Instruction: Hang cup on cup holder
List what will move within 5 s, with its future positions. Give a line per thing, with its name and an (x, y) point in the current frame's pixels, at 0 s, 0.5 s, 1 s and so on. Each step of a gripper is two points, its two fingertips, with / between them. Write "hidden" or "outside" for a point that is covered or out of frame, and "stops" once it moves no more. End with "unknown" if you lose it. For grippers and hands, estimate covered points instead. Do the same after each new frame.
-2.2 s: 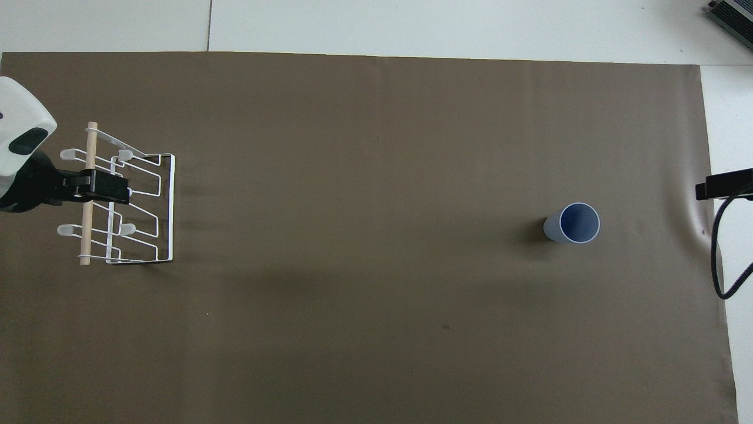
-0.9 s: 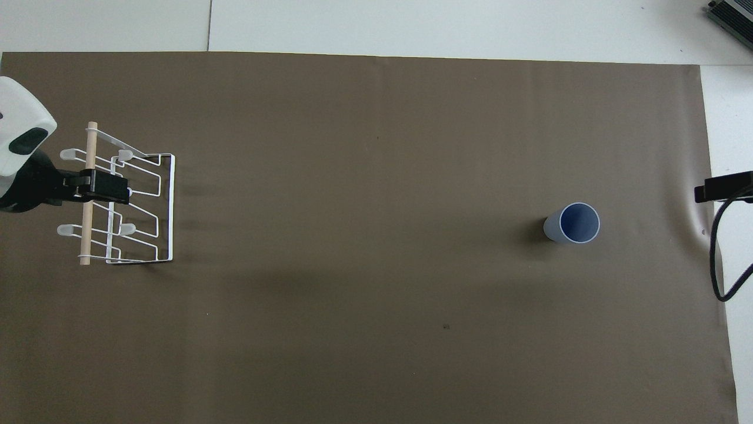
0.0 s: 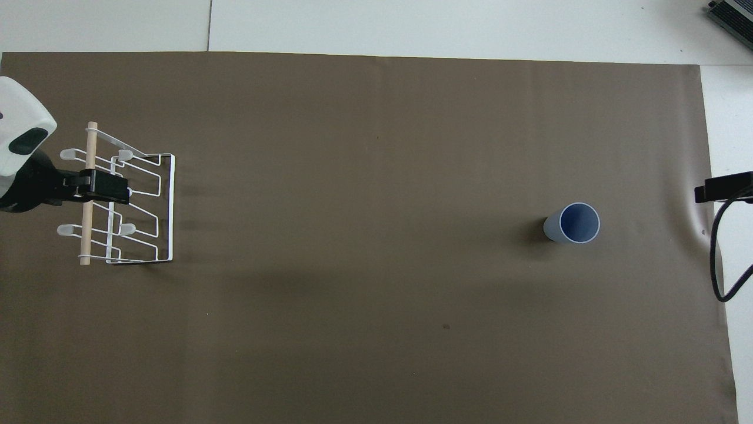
robot's right gripper: outside/(697, 197) (737, 195)/(675, 197) (713, 194)/(654, 196) (668, 201)/(617, 203) (628, 202)/(583, 204) (617, 217)/(574, 219) (610, 230)/(568, 232) (608, 231)/(567, 233) (590, 232)/(579, 232) (585, 232)/(583, 232) (585, 228)/(583, 228)

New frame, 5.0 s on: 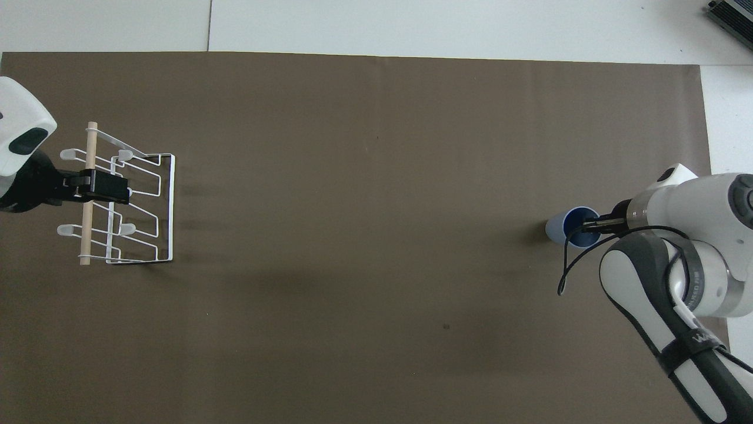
blue plastic cup: (574, 227) (580, 215) (601, 200) (614, 195) (612, 199) (547, 201) (465, 201) (375, 199) (321, 202) (303, 206) (303, 203)
robot's left gripper: (122, 196)/(58, 197) (122, 196)/(58, 197) (122, 196)/(58, 197) (124, 197)/(60, 198) (131, 202)/(70, 209) (167, 177)/(126, 223) (208, 154)/(202, 220) (242, 151)/(250, 221) (282, 165)/(288, 235) (283, 165)/(289, 230) (287, 171)/(292, 225)
robot's right gripper: (586, 227)/(584, 228) (597, 210)/(595, 210) (624, 197)/(621, 197) (639, 198)/(636, 198) (593, 204)/(591, 204) (518, 207)/(516, 207) (449, 207)/(448, 207) (374, 205)/(372, 204) (324, 214)/(322, 213) stops

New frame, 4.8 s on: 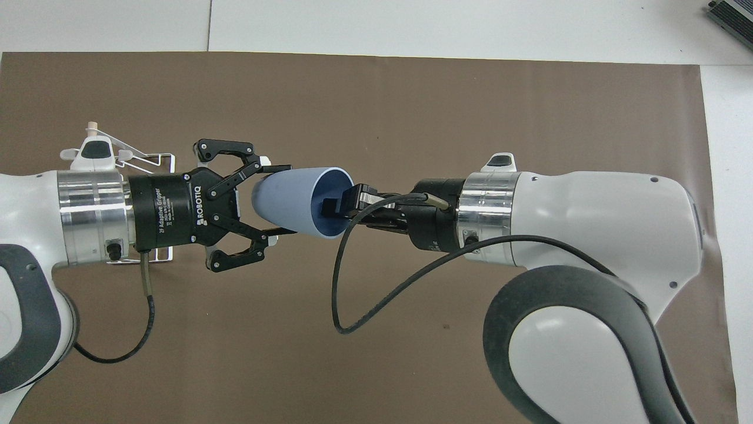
blue plastic cup: (304, 203) (301, 204) (286, 203) (251, 207) (224, 207) (189, 188) (121, 132) (95, 110) (113, 132) (121, 144) (124, 148)
robot's left gripper: (287, 171)/(292, 225) (286, 172)/(290, 225) (276, 172)/(280, 224) (238, 175)/(236, 222) (210, 167)/(196, 210) (161, 150)/(130, 184) (97, 83)/(57, 109) (91, 78)/(51, 100) (107, 100)/(69, 120) (115, 114)/(77, 133) (113, 123)/(77, 142)
robot's right gripper: (327, 210)/(324, 209) (330, 211)/(323, 207) (353, 218)/(319, 192) (375, 212)/(334, 192) (441, 179)/(395, 185) (531, 146)/(487, 182) (641, 133)/(595, 168) (665, 168)/(613, 187) (705, 192)/(645, 202) (713, 206)/(652, 211) (714, 202)/(653, 204)

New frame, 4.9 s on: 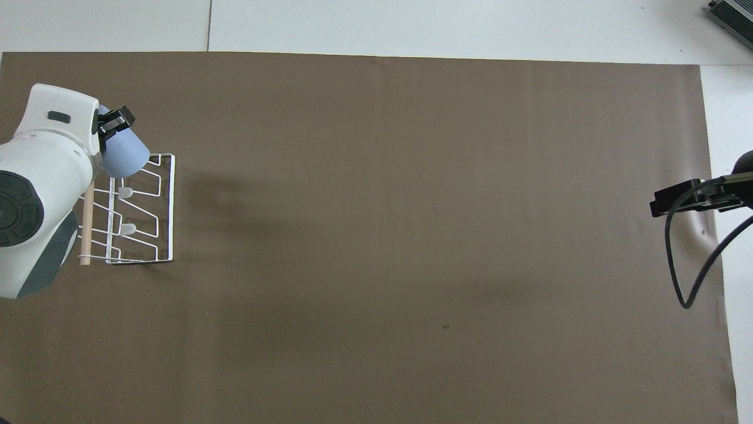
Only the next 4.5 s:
blue plastic cup: (120, 145) (137, 160) (143, 166) stops
robot's left gripper: (112, 122)/(76, 141) (115, 125)/(75, 145) (106, 111)/(56, 136) (107, 108)/(56, 136) (94, 145)/(28, 162) (85, 205)/(14, 203) (101, 211)/(33, 208) (92, 201)/(23, 200) (91, 202)/(23, 200) (93, 207)/(24, 203)

